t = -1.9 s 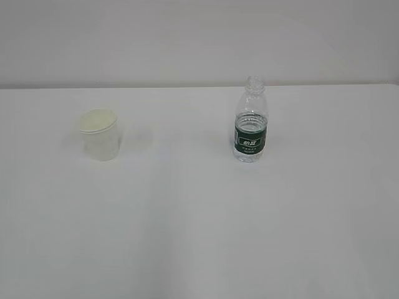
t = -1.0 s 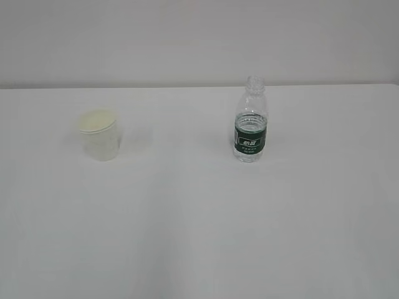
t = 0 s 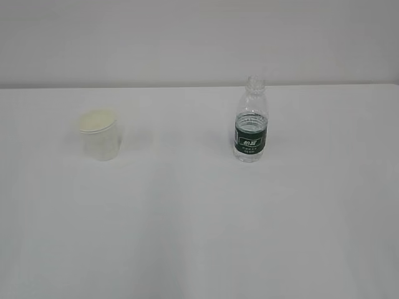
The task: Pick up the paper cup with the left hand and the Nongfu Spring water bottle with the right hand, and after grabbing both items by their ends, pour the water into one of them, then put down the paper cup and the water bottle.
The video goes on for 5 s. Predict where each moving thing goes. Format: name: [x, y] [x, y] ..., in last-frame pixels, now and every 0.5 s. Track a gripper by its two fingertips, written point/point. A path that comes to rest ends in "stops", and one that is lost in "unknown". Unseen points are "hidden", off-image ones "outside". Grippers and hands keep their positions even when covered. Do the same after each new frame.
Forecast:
robot's left gripper: outside outside outside outside outside outside outside/[9, 68] [19, 114]/[46, 116] [29, 136]/[55, 139] [52, 172]/[75, 177] [54, 172]/[76, 177]
robot's right gripper: outside outside outside outside outside [359, 60]/[394, 59] [351, 82]/[386, 79] [324, 110]/[356, 105] [299, 140]/[327, 134] [302, 169]/[329, 165] [277, 162]/[309, 156]

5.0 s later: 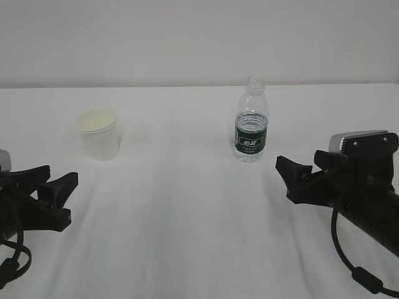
clear water bottle with green label: [251, 121] [251, 121] [251, 121] [251, 121] [251, 121] [252, 121] [252, 121] [253, 120] [254, 120] [256, 121] [265, 124]
robot's right gripper: [279, 163]/[312, 158] [252, 154]/[281, 147] [243, 146]/[271, 138] [236, 146]/[265, 138] [232, 134]/[261, 126] [232, 131]/[260, 123] [233, 134]/[260, 127] [236, 133]/[257, 127] [238, 133]/[255, 128] [239, 133]/[256, 128] [247, 140]/[264, 135]

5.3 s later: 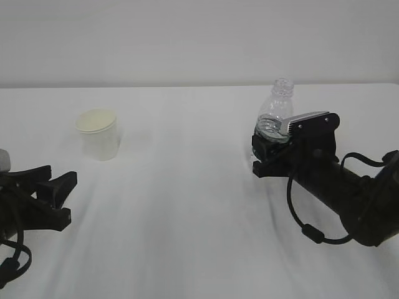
clear water bottle with green label: [272, 126] [286, 130] [300, 125] [307, 124] stops
robot's left gripper: [54, 171]/[75, 176] [56, 172]/[76, 176] [57, 172]/[77, 177] [53, 170]/[83, 176] [69, 157]/[106, 163] [85, 159]/[120, 163] [87, 145]/[121, 145] [89, 142]/[122, 143] [97, 147]/[128, 149] [94, 137]/[124, 138] [97, 135]/[121, 136]
robot's right gripper: [255, 141]/[273, 136] [266, 146]/[285, 141] [280, 144]/[300, 138] [284, 143]/[305, 137] stops

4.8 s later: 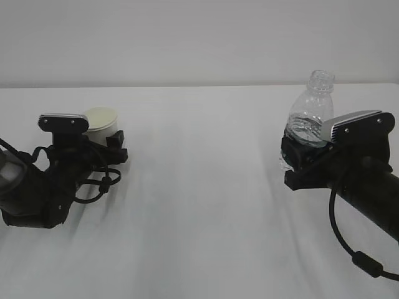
white paper cup: [101, 131] [104, 131] [111, 132] [151, 155] [178, 183] [206, 177] [224, 180] [229, 184] [237, 185] [250, 187] [250, 183]
clear water bottle with green label: [307, 124] [307, 124] [307, 124] [307, 124] [302, 126] [312, 110] [315, 113] [319, 116] [325, 124] [325, 126] [329, 122]
robot's left gripper: [95, 135]/[123, 136] [102, 135]/[124, 136] [112, 134]/[134, 139] [154, 154]/[171, 164] [184, 182]/[197, 197] [214, 175]/[226, 191] [231, 182]/[242, 200] [233, 182]/[244, 202] [243, 187]/[253, 209] [251, 189]/[262, 211] [251, 187]/[263, 207]
robot's right gripper: [284, 143]/[305, 137] [284, 143]/[305, 137] [284, 143]/[306, 136] [284, 143]/[306, 136] [281, 146]/[301, 138] [289, 130]/[311, 122] [290, 134]/[312, 127] [296, 136]/[319, 127] [309, 143]/[331, 129] [311, 145]/[330, 127] [315, 145]/[332, 125]

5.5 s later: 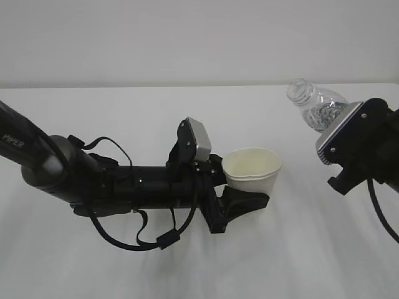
white paper cup: [251, 180] [260, 190] stops
clear water bottle with green label: [332, 118] [330, 123] [328, 126] [326, 129] [323, 132] [322, 133] stops
robot's left gripper: [256, 179]/[267, 200] [263, 188]/[274, 210] stops
robot's right gripper: [328, 133]/[346, 112] [328, 137]/[344, 115] [329, 139]/[342, 115] [330, 139]/[340, 115] [330, 140]/[337, 115] [329, 140]/[335, 115] stops

